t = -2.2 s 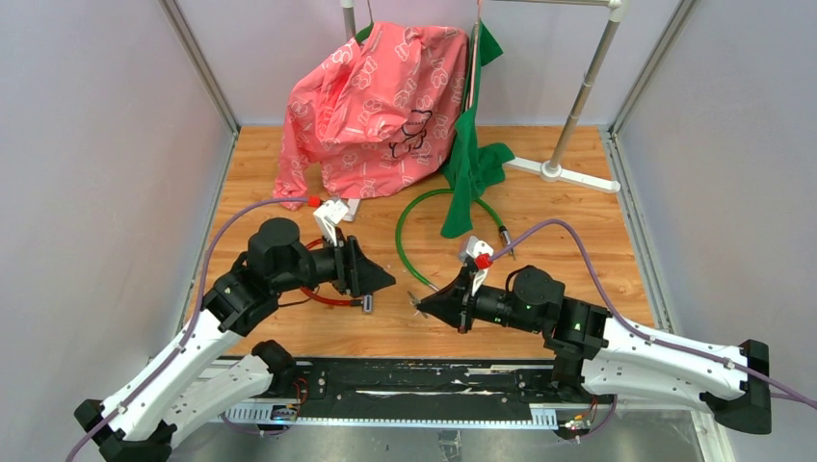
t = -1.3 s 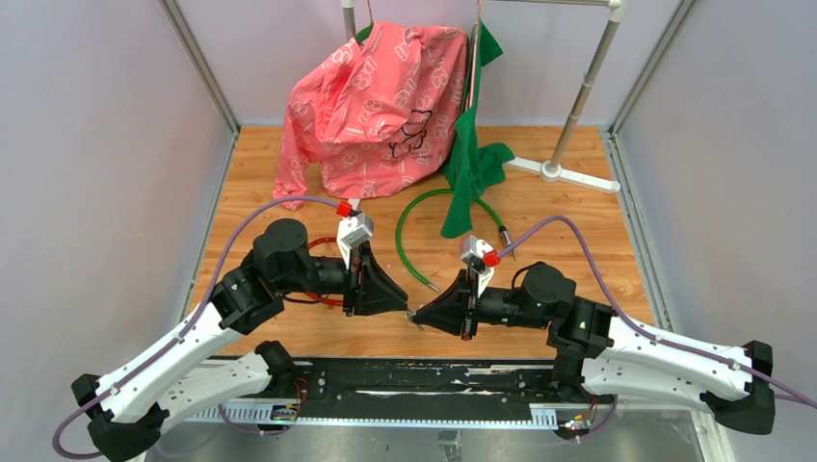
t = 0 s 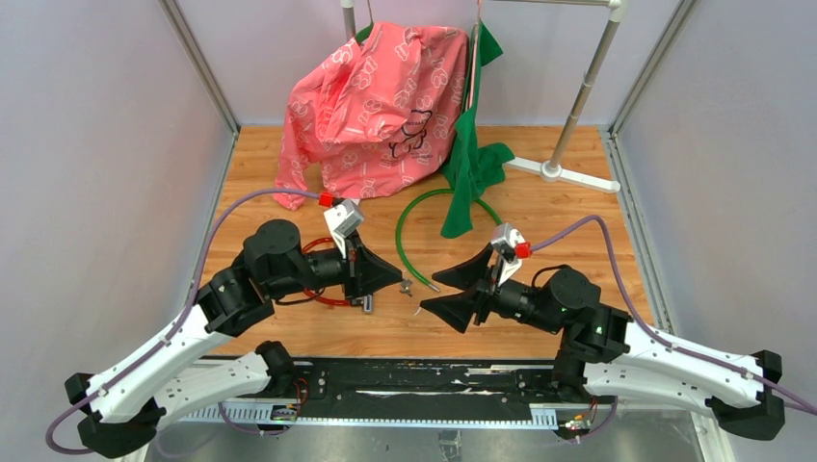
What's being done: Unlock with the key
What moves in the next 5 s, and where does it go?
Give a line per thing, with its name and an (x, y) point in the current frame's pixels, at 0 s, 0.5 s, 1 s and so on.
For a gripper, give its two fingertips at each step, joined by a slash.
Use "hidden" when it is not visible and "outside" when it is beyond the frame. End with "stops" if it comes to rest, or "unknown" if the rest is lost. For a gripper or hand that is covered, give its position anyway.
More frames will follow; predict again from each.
small silver keys: (406, 286) (407, 276) (407, 271) (406, 267) (405, 269) (404, 271) (401, 273) (404, 279) (427, 266) (451, 265) (469, 271)
robot's left gripper: (402, 275)/(402, 275) (402, 264)/(402, 264) (401, 256)/(401, 256) (398, 254)/(398, 255) (397, 253)/(398, 253) (397, 253)/(397, 253) (396, 253)/(396, 254) (392, 257)/(394, 262) (355, 259)/(380, 276) (347, 270)/(381, 281) (349, 293)/(374, 296)
robot's right gripper: (421, 300)/(431, 276) (417, 291)/(423, 267) (413, 283)/(415, 264) (408, 275)/(408, 263) (406, 267)/(406, 262) (403, 264)/(403, 262) (401, 265)/(401, 265) (403, 271)/(403, 271) (430, 258)/(430, 258) (455, 256)/(455, 256) (470, 263)/(470, 263)

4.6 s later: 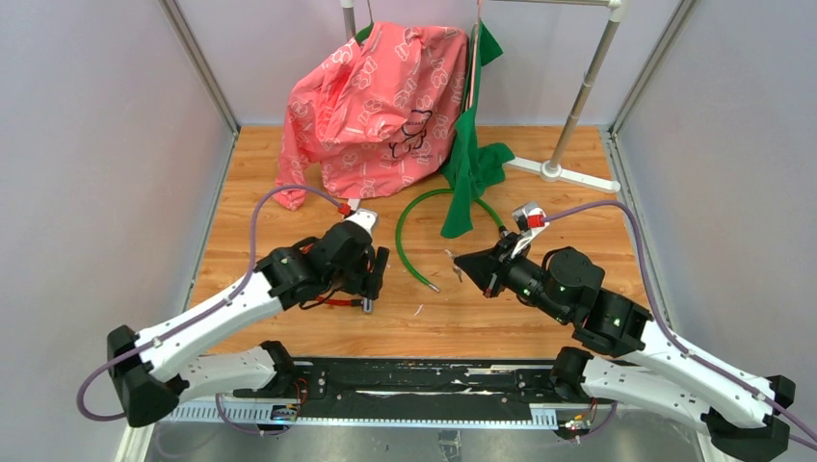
small silver keys: (454, 265) (471, 272) (478, 274) (487, 277) (495, 280) (500, 282) (502, 285) (502, 287) (492, 289) stops
red cable lock: (337, 273) (337, 273) (343, 273) (349, 273) (354, 273) (357, 273) (362, 287) (367, 300) stops
robot's left gripper: (347, 271)/(380, 282) (351, 296)/(375, 297) (369, 302)/(395, 299) (392, 293)/(419, 291) (376, 281)/(398, 292) (381, 292)/(391, 299) (396, 299)/(401, 302) (383, 303)/(407, 315) (365, 279)/(398, 294) (346, 249)/(386, 260) (349, 264)/(387, 278)
robot's right gripper: (457, 257)/(457, 257) (471, 263)/(471, 263) (480, 265)/(480, 265) (493, 268)/(493, 268) (498, 270)/(498, 270) (502, 273)/(502, 273) (507, 275)/(507, 275) (504, 278)/(504, 278) (494, 280)/(494, 280) stops

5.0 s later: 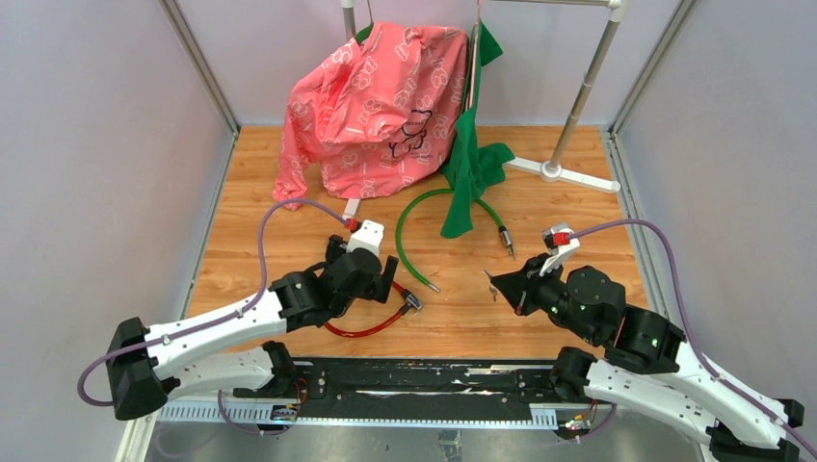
small silver keys: (492, 286) (493, 287) (495, 288) (499, 290) (502, 292) (493, 300) (480, 311) (471, 317) (466, 319) (461, 322) (446, 318)
robot's left gripper: (349, 262)/(387, 275) (375, 287)/(404, 306) (385, 297)/(407, 315) (398, 301)/(412, 314) (408, 303)/(411, 306) (406, 306)/(408, 307) (404, 308)/(406, 309) (401, 308)/(403, 310) (402, 305)/(404, 307) (406, 296)/(408, 298) (405, 295)/(406, 296)
robot's right gripper: (493, 277)/(493, 277) (494, 278)/(494, 278) (496, 279)/(496, 279) (501, 280)/(501, 280) (505, 283)/(505, 283) (496, 286)/(496, 286) (479, 297)/(479, 297) (473, 306)/(473, 306) (472, 307)/(472, 307) (463, 313)/(463, 313) (448, 309)/(448, 309)

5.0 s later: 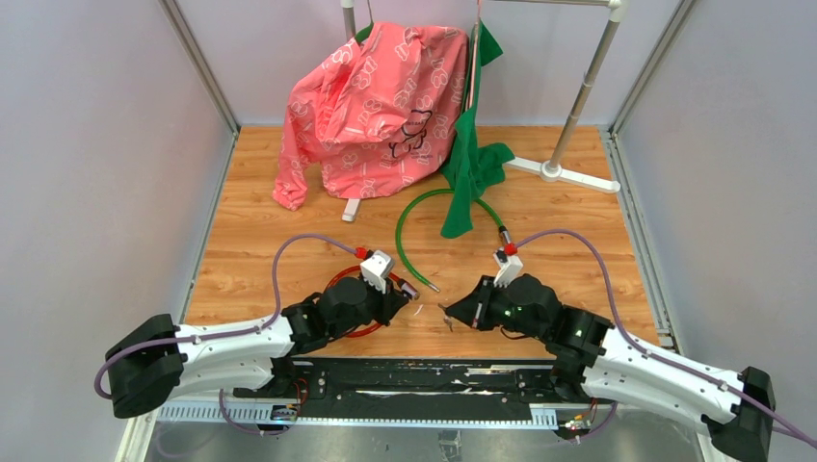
small silver keys: (446, 318) (434, 317) (425, 313) (423, 309) (421, 305) stops
robot's right gripper: (448, 309)/(448, 309) (436, 308)/(436, 308) (427, 304)/(427, 304) (425, 300)/(425, 300) (424, 296)/(424, 296) stops

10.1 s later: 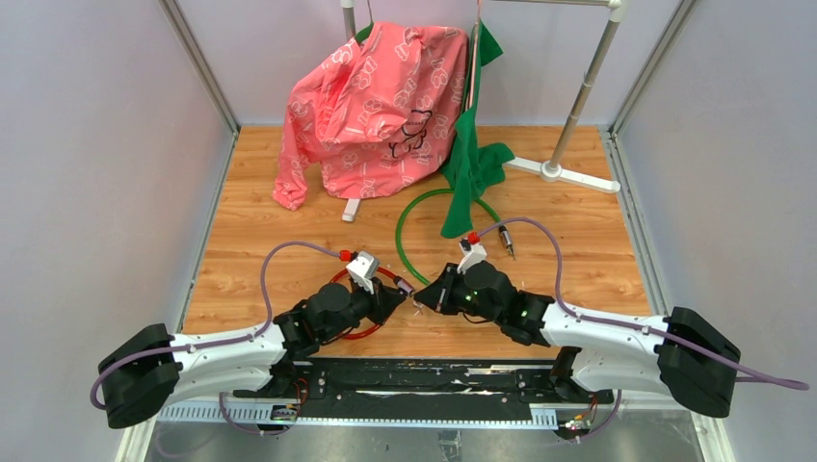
small silver keys: (416, 302) (417, 302) (417, 304) (419, 305) (421, 305) (421, 301) (420, 296) (418, 291) (415, 289) (413, 286) hidden
robot's right gripper: (416, 295)/(416, 295) (417, 295)/(417, 295) (417, 296)/(417, 296) (419, 297)/(419, 297) (423, 298)/(423, 298) (416, 289)/(432, 285) (424, 301)/(437, 289) (419, 297)/(432, 290) (418, 300)/(431, 281) (423, 298)/(428, 280) (416, 298)/(419, 286)

